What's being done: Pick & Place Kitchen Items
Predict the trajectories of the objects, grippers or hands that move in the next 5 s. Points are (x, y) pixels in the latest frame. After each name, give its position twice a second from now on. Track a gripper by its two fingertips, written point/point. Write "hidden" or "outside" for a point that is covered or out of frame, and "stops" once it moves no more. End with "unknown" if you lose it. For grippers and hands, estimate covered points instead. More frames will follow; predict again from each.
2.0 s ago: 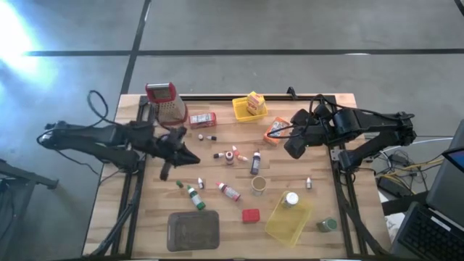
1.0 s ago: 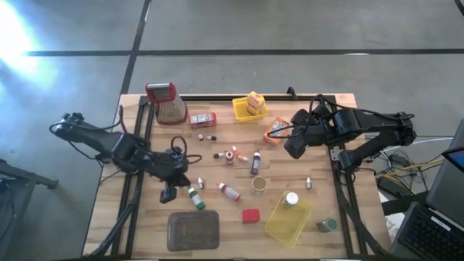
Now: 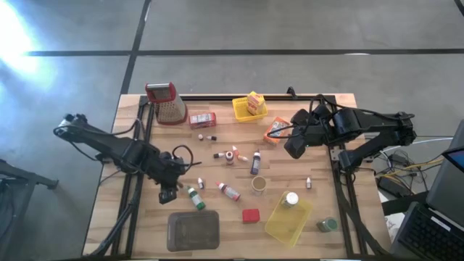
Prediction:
small green bottle: (180, 184) (180, 184) (180, 184) (180, 184) (180, 184) (180, 184) (180, 184) (180, 184) (180, 185) (186, 187) (205, 192)
robot's left gripper: (177, 184)/(178, 190) (170, 182)/(171, 188) (167, 178)/(171, 185) (174, 173)/(177, 183) (177, 174)/(179, 184) (177, 175)/(179, 185) (177, 178)/(179, 185) (179, 179)/(179, 184) (179, 180)/(180, 183) (185, 184)/(185, 187) (202, 188)/(202, 192)

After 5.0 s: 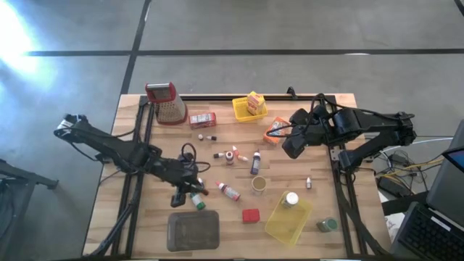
small green bottle: (205, 192) (206, 214) hidden hidden hidden hidden hidden hidden hidden hidden hidden
robot's left gripper: (202, 188)/(202, 192) (206, 209)/(204, 214) (193, 226)/(191, 230) (180, 232)/(177, 236) (180, 236)/(178, 240) (180, 240)/(177, 244) stops

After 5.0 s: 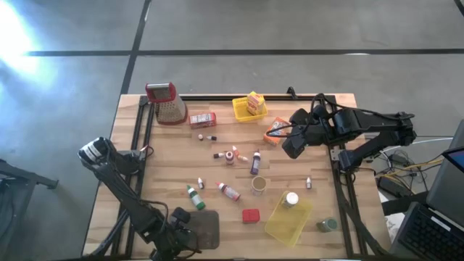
robot's left gripper: (182, 239)/(178, 245) (183, 238)/(180, 244) (183, 236)/(179, 242) (183, 235)/(179, 240) (200, 223)/(198, 229) (210, 175)/(213, 181) (204, 116)/(207, 121) (189, 112)/(193, 115) (191, 115)/(195, 118) (196, 124)/(201, 127) (195, 130)/(199, 132)

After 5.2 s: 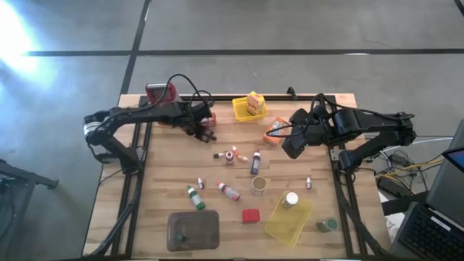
small dark bottle with white cap: hidden hidden hidden hidden hidden hidden (200, 181) (199, 205) hidden hidden hidden
robot's left gripper: (197, 131)/(201, 133) (198, 135)/(202, 137) (199, 135)/(203, 137) (199, 135)/(202, 136) (200, 137)/(202, 138) (199, 144)/(201, 146) (199, 181)/(197, 184) (200, 202)/(199, 204) (197, 217)/(195, 219) (199, 229)/(197, 231) (192, 243)/(189, 245)

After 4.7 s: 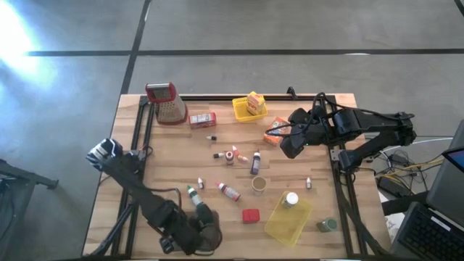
robot's left gripper: (197, 235)/(195, 236) (190, 244)/(188, 246) (188, 243)/(186, 245) (189, 243)/(187, 245) (189, 244)/(187, 246) (189, 244)/(187, 246) (190, 243)/(186, 247) (195, 243)/(191, 248) (219, 211)/(219, 216) (230, 160)/(231, 163) (218, 116)/(220, 119)

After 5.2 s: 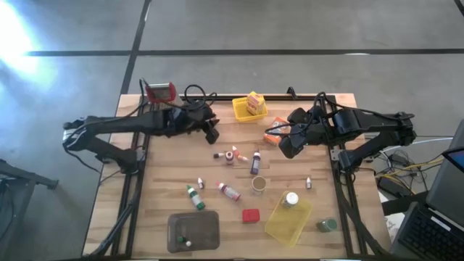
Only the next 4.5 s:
robot's left gripper: (215, 116)/(218, 120) (209, 111)/(213, 118) (208, 109)/(210, 117) (206, 110)/(208, 117) (209, 109)/(210, 116) (213, 118)/(213, 124) (220, 127)/(220, 132) (220, 127)/(219, 133) (218, 124)/(218, 129) (214, 121)/(214, 125)

